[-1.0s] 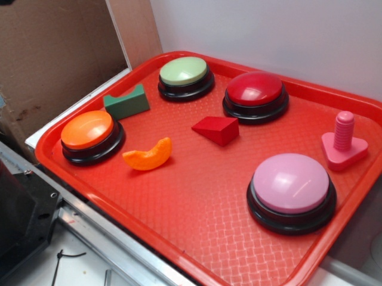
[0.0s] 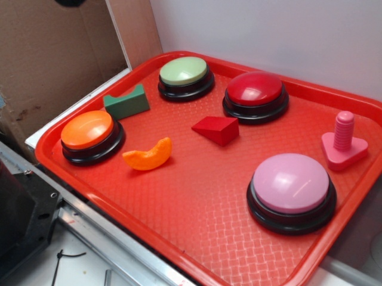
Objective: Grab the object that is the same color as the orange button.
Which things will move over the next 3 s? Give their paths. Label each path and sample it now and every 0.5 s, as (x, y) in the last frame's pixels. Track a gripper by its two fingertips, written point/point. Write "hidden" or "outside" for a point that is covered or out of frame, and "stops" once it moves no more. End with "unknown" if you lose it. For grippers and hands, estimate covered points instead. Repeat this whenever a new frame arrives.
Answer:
orange fruit slice toy: (149, 157) (149, 157) (149, 157) (149, 157) (147, 160) (140, 169) (136, 129)
robot's right gripper: outside (99, 95)/(95, 121) (115, 126)/(115, 147) (150, 142)/(156, 167) (151, 161)/(159, 182) (142, 173)/(147, 186) (136, 133)/(145, 147)

